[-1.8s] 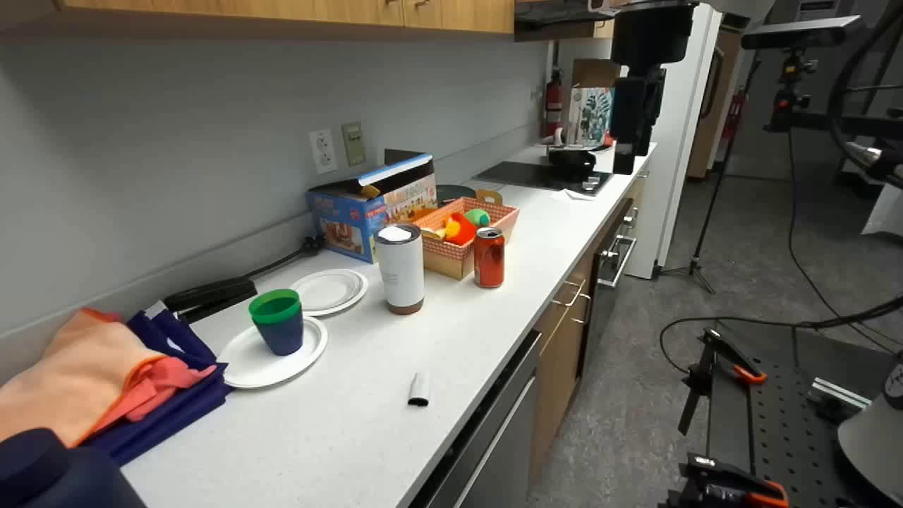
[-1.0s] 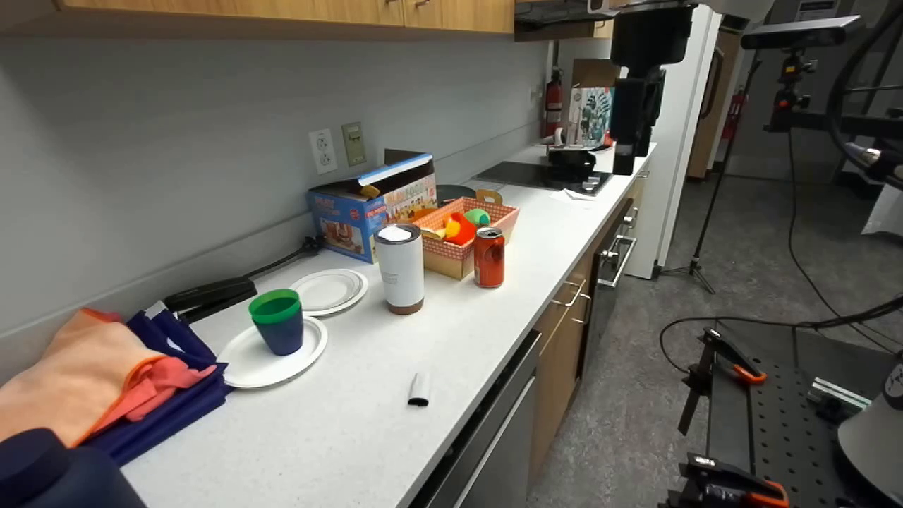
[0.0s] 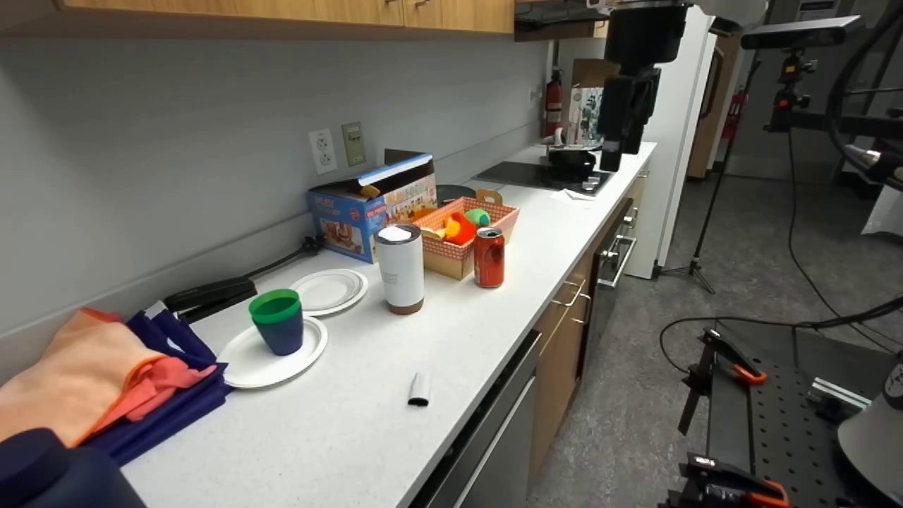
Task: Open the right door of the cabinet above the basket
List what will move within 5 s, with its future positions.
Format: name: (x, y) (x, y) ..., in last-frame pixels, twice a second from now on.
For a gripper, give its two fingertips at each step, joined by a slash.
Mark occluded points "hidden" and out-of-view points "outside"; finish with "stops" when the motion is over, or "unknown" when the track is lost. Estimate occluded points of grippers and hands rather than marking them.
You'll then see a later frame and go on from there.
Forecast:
black robot gripper: (610, 169)/(631, 152) (559, 155)/(594, 138) (562, 145)/(597, 130) (587, 65)/(621, 54) outside outside outside outside outside outside outside

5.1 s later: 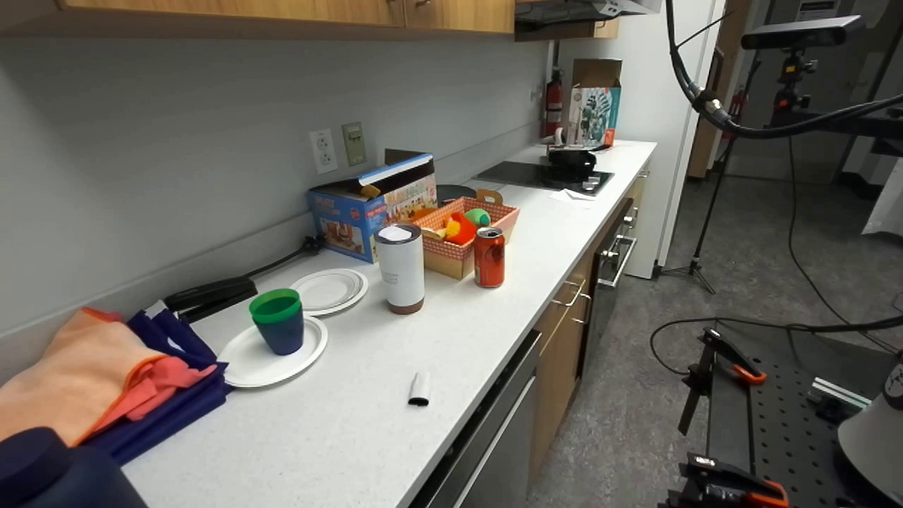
wooden cabinet door: (461, 16) (473, 16) (491, 14) (511, 14) (528, 13) (537, 13) (539, 13) (542, 13) (547, 13) stops

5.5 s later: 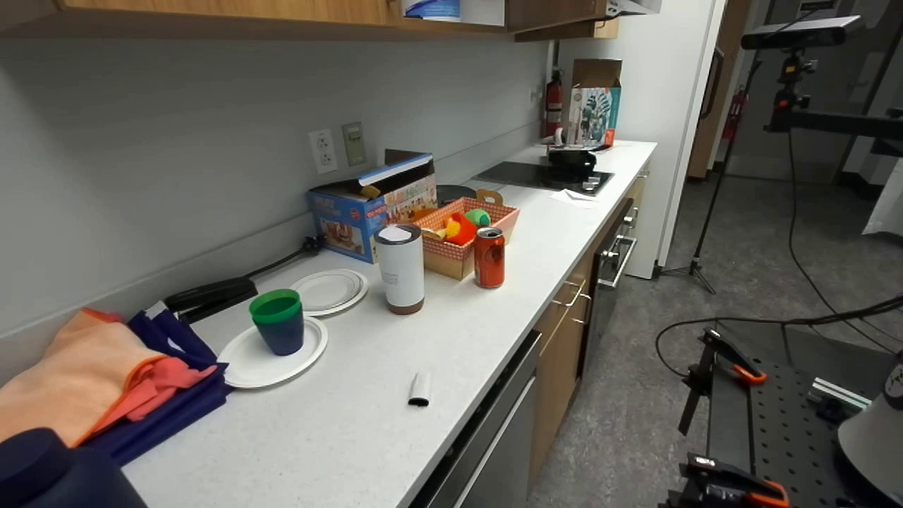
wooden cabinet door: (553, 13) (554, 13) (562, 13) (580, 13) (587, 13) (590, 13) (596, 13) stops

